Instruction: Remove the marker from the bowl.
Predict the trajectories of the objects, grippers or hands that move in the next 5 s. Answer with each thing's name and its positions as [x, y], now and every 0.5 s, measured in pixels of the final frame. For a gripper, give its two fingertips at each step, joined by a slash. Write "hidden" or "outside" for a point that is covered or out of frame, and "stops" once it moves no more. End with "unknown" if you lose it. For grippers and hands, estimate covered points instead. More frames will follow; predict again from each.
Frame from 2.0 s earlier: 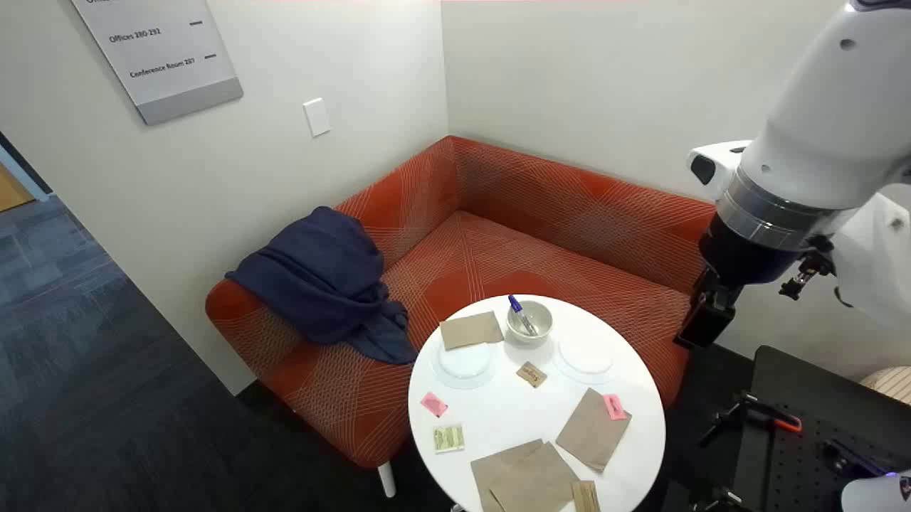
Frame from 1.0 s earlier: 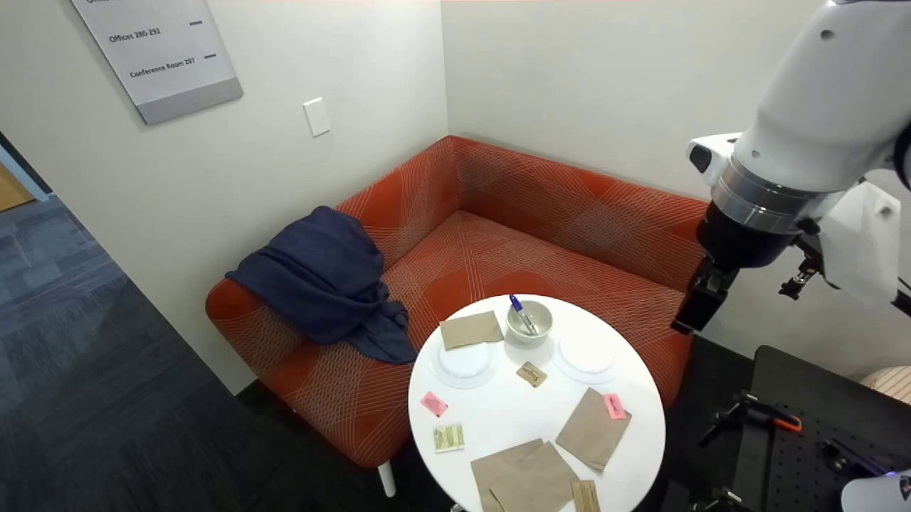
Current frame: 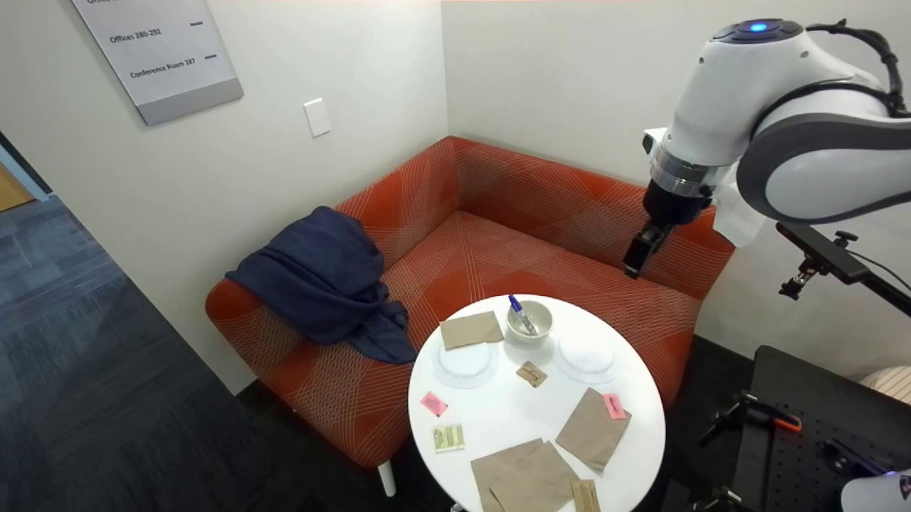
gripper: [653, 244]/[630, 274] [611, 250]/[587, 276] [591, 263]/[567, 286] [584, 275]/[559, 297] [584, 278]/[559, 300] [576, 288]/[552, 307] [564, 293]/[549, 305] [560, 297]/[544, 310] [556, 304]/[539, 316] [548, 307]/[532, 319] [540, 308]/[525, 320]

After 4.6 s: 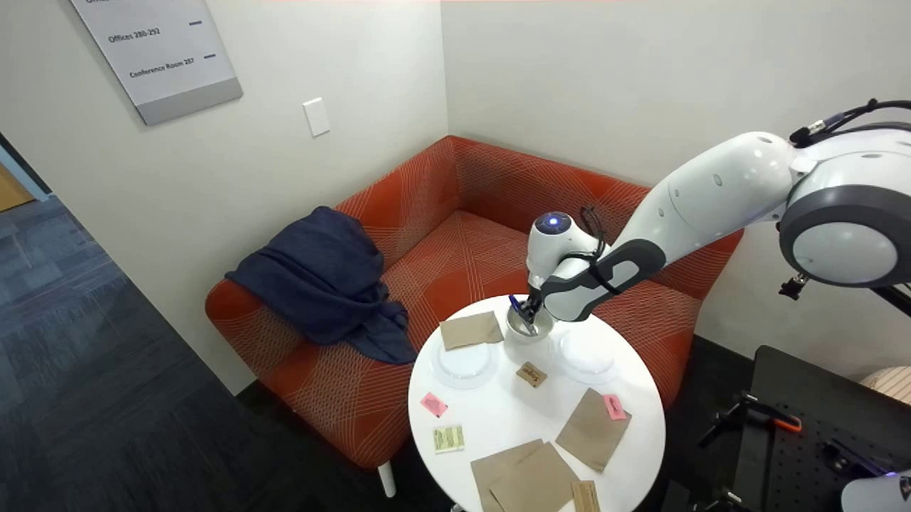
blue-capped gray marker: [522, 316] [522, 315] [522, 315] [522, 311] [529, 300] [536, 292] [539, 291] [536, 319] [546, 339] [549, 357] [553, 375]
gripper: [546, 307]/[530, 320] [538, 308]/[523, 320] [528, 313]/[522, 318] [524, 310]/[519, 315] [529, 298]/[523, 302] [541, 285]/[536, 290] [542, 287]/[538, 294] [537, 315]/[535, 322] [549, 337]/[547, 345] [551, 350]/[552, 359] [554, 368]/[556, 377]

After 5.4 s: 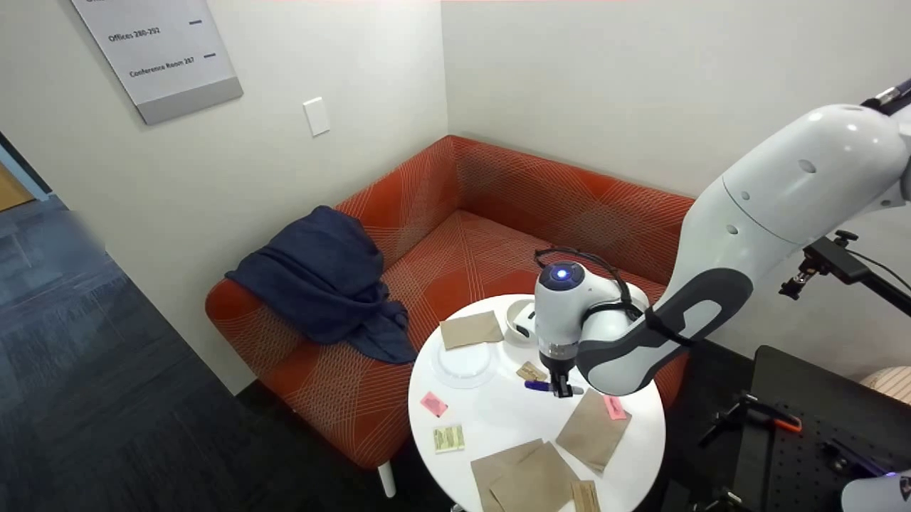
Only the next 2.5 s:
blue-capped gray marker: [554, 388] [547, 397] [545, 402] [539, 411] stops
gripper: [555, 383]/[557, 392] [547, 391]/[549, 400] [547, 396]/[549, 405] [537, 380]/[545, 409] [526, 351]/[535, 389] [528, 340]/[538, 379]

